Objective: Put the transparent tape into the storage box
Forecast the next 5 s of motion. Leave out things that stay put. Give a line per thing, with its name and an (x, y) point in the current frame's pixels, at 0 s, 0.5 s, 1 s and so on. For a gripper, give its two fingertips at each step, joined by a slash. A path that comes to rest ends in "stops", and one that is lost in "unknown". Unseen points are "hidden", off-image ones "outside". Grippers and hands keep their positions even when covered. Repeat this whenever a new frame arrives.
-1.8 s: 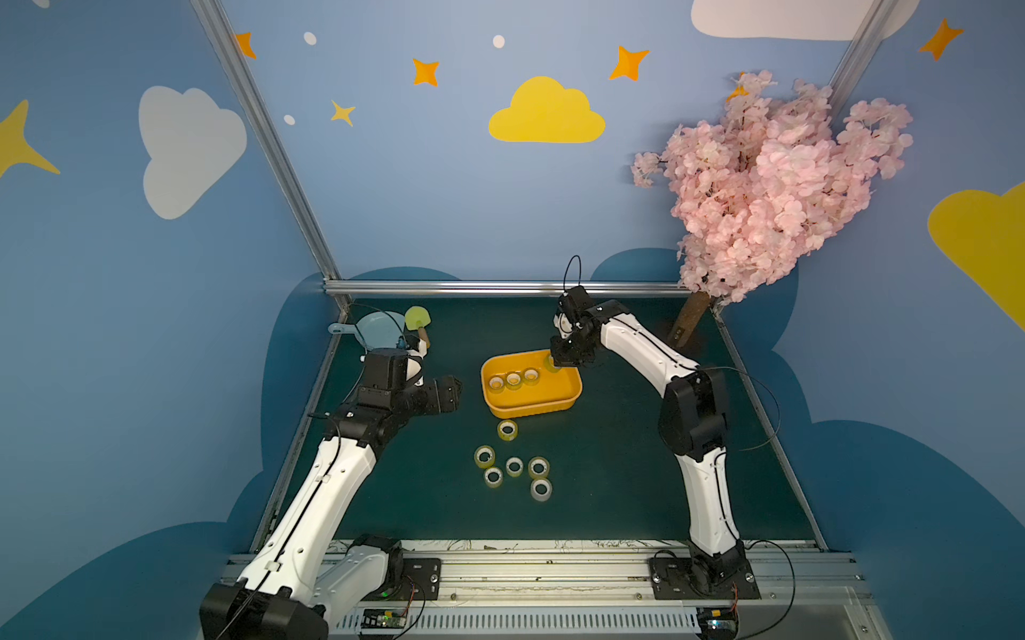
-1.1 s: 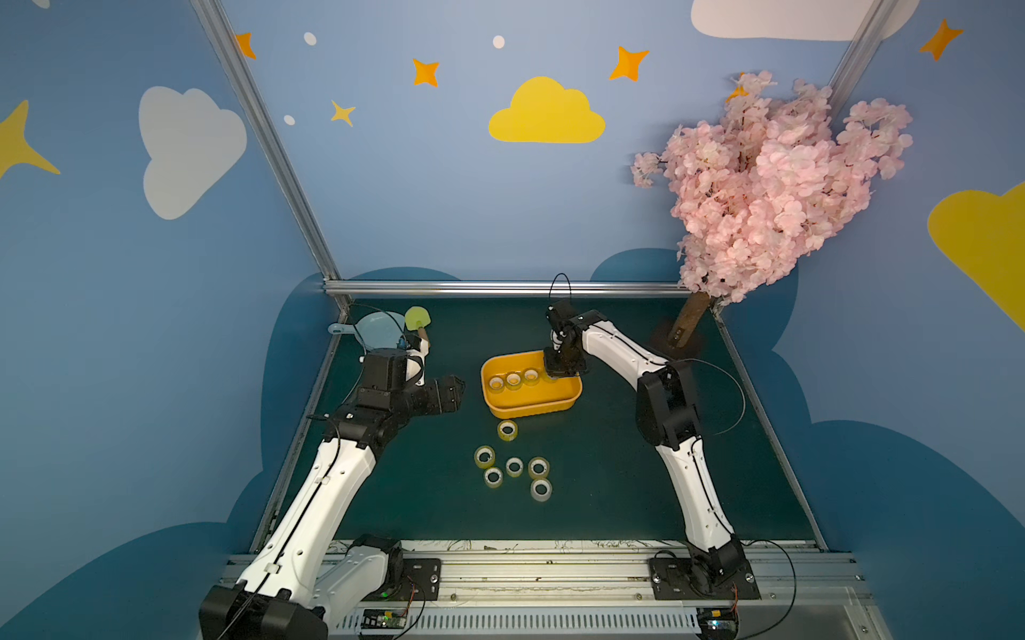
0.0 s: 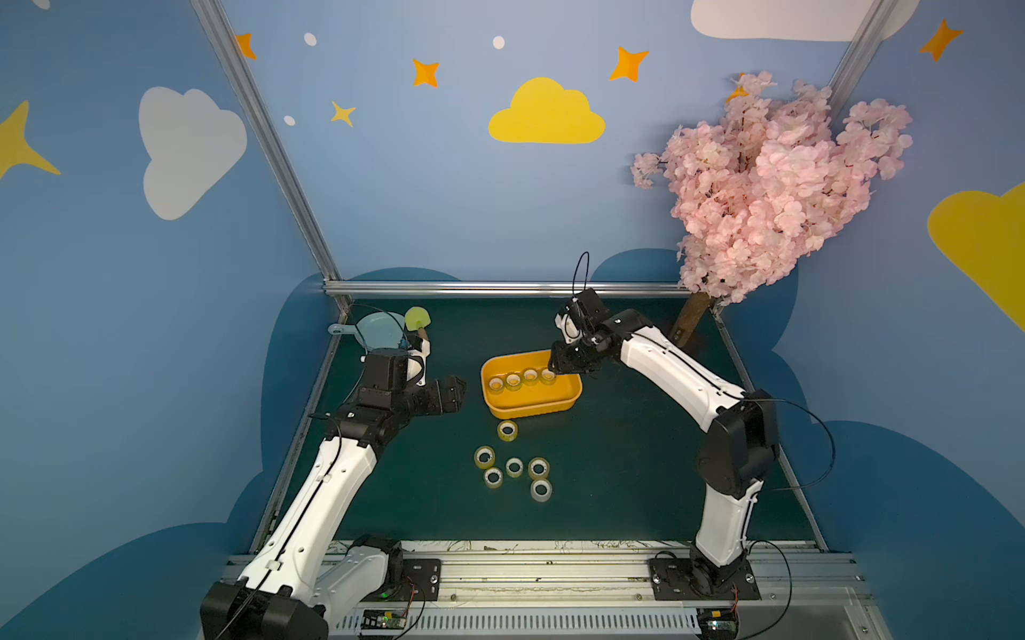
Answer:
transparent tape roll: (508, 430) (508, 430) (508, 430) (508, 430) (508, 430) (508, 430) (510, 432) (518, 436) (534, 435) (538, 396) (529, 375)
right gripper: (556, 374)/(551, 362) (561, 422)/(555, 410) (559, 466)/(553, 446) (529, 442)/(524, 427) (513, 424)/(507, 412) (512, 426)/(505, 415) (514, 438)/(507, 425) (521, 444)/(515, 430) (540, 444)/(533, 429) (544, 407)/(538, 389) (532, 384)/(528, 367)

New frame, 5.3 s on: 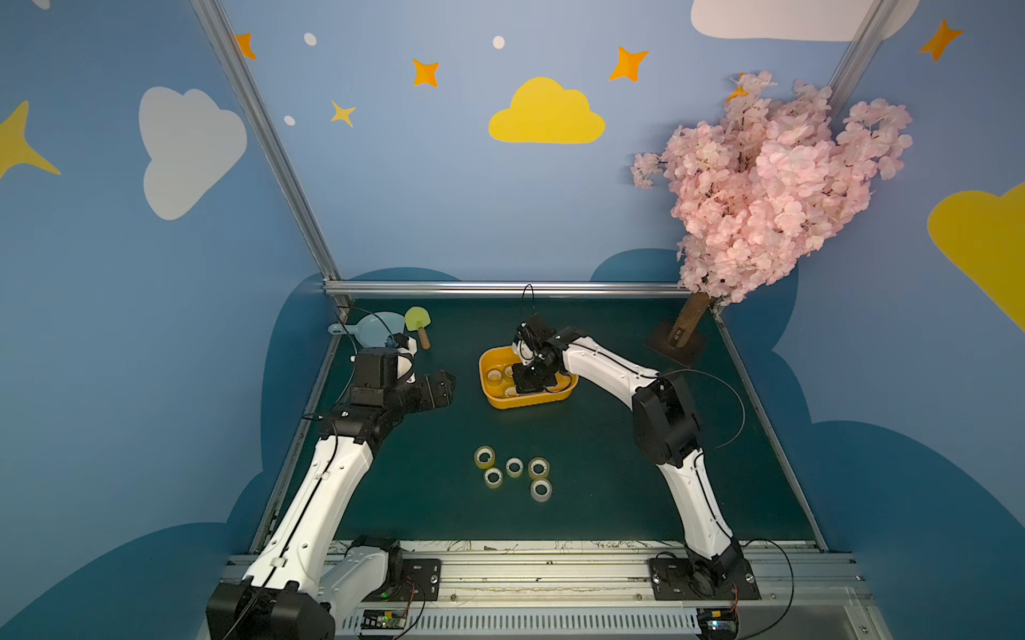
left gripper: (452, 376)/(452, 397) (452, 376)/(452, 397) (453, 376)/(453, 397) (454, 377)/(454, 398) (453, 378)/(453, 398) (451, 378)/(452, 398) (447, 376)/(449, 397) (439, 373)/(443, 394) (434, 372)/(439, 393) stops
right gripper: (519, 394)/(514, 379) (509, 395)/(505, 382) (511, 386)/(505, 374) (530, 401)/(524, 388) (554, 435)/(547, 422) (551, 470)/(543, 452) (521, 479)/(511, 461) (492, 469)/(482, 451) (490, 462)/(481, 446) (489, 456)/(481, 443) (494, 446)/(486, 431)

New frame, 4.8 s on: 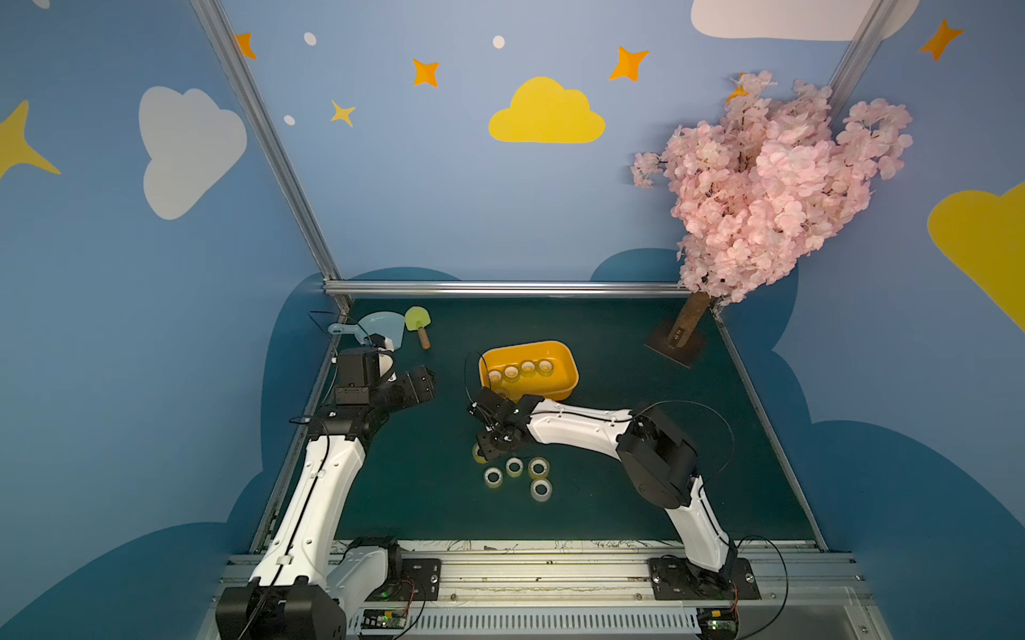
transparent tape roll: (481, 453) (498, 419) (515, 384) (519, 381) (520, 386) stops
left gripper: (429, 371)/(436, 394) (431, 372)/(437, 394) (434, 373)/(439, 394) (436, 373)/(440, 394) (438, 374)/(442, 395) (440, 374)/(444, 395) (443, 377)/(444, 399) (445, 402)/(445, 424) (443, 412)/(444, 433) (439, 413)/(441, 434) (432, 411)/(436, 433)
right gripper: (487, 459)/(479, 445) (504, 426)/(497, 411) (522, 392)/(515, 378) (524, 388)/(518, 374) (523, 391)/(517, 377) (522, 394)/(516, 381) (529, 395)/(523, 383) (537, 418)/(529, 407) (542, 467)/(533, 454) (529, 486)/(519, 470) (512, 485)/(501, 470)

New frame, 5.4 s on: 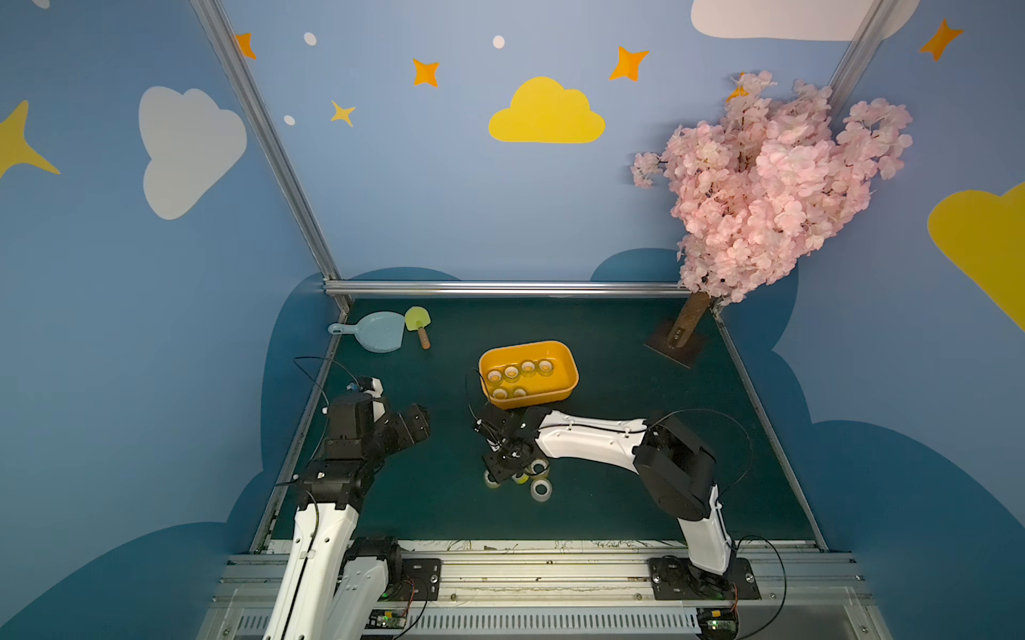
transparent tape roll: (493, 477) (505, 480) (503, 472) (516, 400) hidden hidden (559, 386) hidden hidden (559, 386) (559, 386)
left gripper: (424, 410)/(431, 432) (426, 410)/(432, 430) (426, 410)/(432, 430) (428, 410)/(432, 430) (429, 408)/(434, 429) (433, 406)/(437, 429) (437, 405)/(439, 427) (442, 407)/(443, 428) (446, 408)/(446, 429) stops
right gripper: (498, 482)/(487, 469) (512, 485)/(500, 470) (508, 480)/(495, 466) (520, 408)/(512, 392) (536, 399)/(528, 385) (550, 391)/(542, 378) (554, 382)/(547, 369) (558, 421)/(551, 409) (561, 459)/(553, 446) (554, 474)/(545, 461) (547, 474)/(537, 461)

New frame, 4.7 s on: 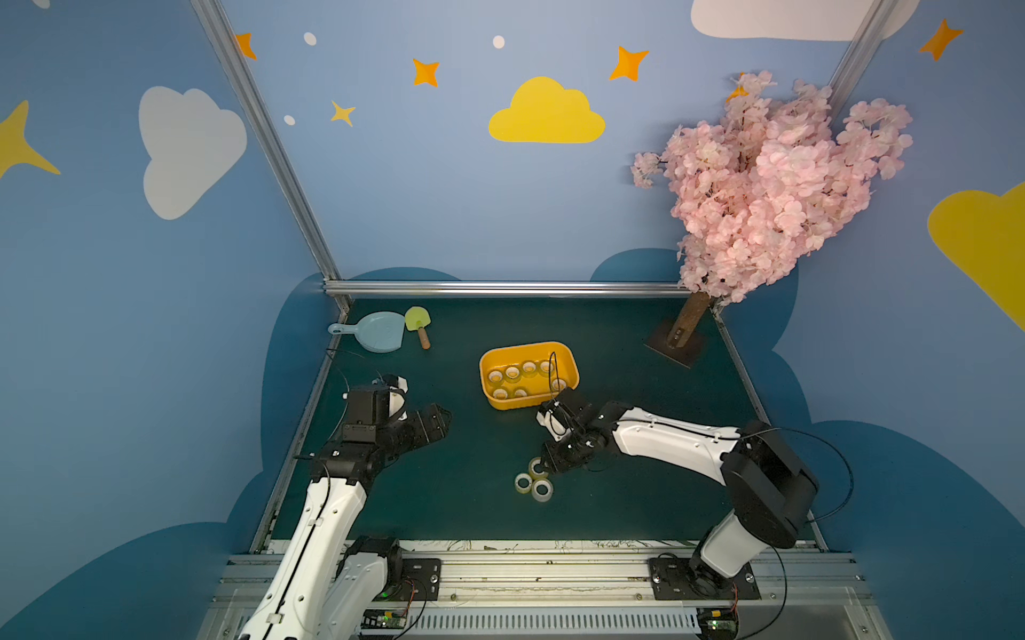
transparent tape roll: (538, 467) (538, 467) (538, 467) (538, 467) (541, 464) (541, 413) (536, 384) stops
right gripper: (546, 474)/(536, 461) (547, 475)/(538, 461) (547, 474)/(537, 461) (546, 471)/(535, 460) (548, 468)/(537, 456) (548, 423)/(539, 406) (542, 391)/(534, 376) (534, 387)/(526, 376) stops

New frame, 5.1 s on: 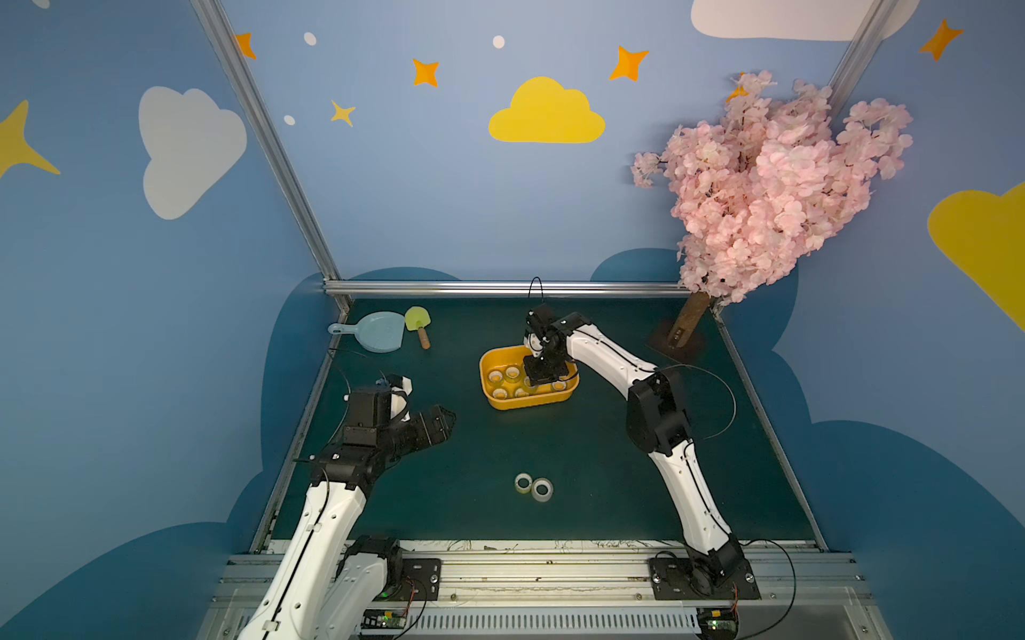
transparent tape roll: (541, 490) (541, 490) (541, 490) (541, 490) (541, 490) (541, 490) (541, 490) (550, 491) (563, 485) (565, 472) (548, 403)
right gripper: (535, 386)/(527, 376) (548, 380)/(538, 372) (552, 379)/(544, 370) (556, 390)/(549, 378) (566, 433)/(558, 417) (568, 481)/(559, 464) (559, 499)/(549, 482) (556, 496)/(544, 483) (569, 489)/(555, 478) (570, 480)/(559, 466) (553, 409)/(543, 395)

